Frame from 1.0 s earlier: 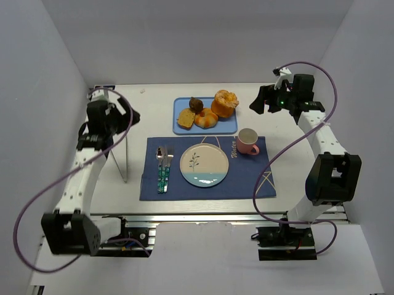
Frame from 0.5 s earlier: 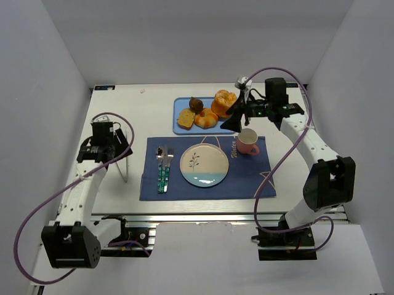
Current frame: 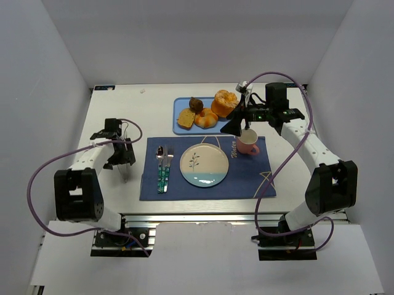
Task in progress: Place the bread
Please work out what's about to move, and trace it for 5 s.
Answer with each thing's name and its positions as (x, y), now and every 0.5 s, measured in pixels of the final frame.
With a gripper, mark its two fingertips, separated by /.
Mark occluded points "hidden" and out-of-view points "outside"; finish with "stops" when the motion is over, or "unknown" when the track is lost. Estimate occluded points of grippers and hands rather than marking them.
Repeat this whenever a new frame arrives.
metal tongs: (121, 157) (124, 156) (127, 143) (152, 125) (179, 117) (195, 127) (196, 124) (197, 124) (198, 126) (197, 130) (198, 125)
robot's left gripper: (113, 168)/(130, 164) (117, 165)/(130, 162) (126, 159)/(129, 158) (154, 125)/(159, 123) (173, 123)/(180, 122) (188, 133)/(195, 135) (188, 128)/(196, 131) (188, 128)/(197, 132) (190, 130)/(198, 133) (191, 136)/(196, 138) (193, 131)/(197, 133)
robot's right gripper: (220, 130)/(226, 118) (222, 128)/(228, 117) (224, 127)/(230, 117) (226, 126)/(233, 116) (230, 125)/(238, 115) (232, 124)/(240, 115) (232, 125)/(240, 116) stops

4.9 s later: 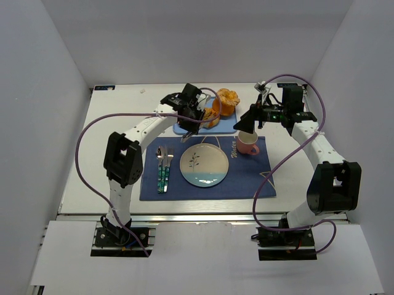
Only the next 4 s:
metal tongs: (198, 126) (198, 120) (196, 126) (192, 131) (186, 152) (185, 159) (179, 157) (139, 152) (113, 147)
round golden bread roll: (208, 118) (208, 116) (209, 123) (209, 126) (205, 147) (205, 159) stops
robot's left gripper: (193, 132)/(197, 133) (193, 123)/(197, 124) (191, 132)/(195, 133) (187, 134)/(192, 135) (177, 160)/(181, 161) (177, 165)/(183, 167) (175, 164)/(181, 166) (134, 149)/(136, 149) (113, 160)/(119, 159)

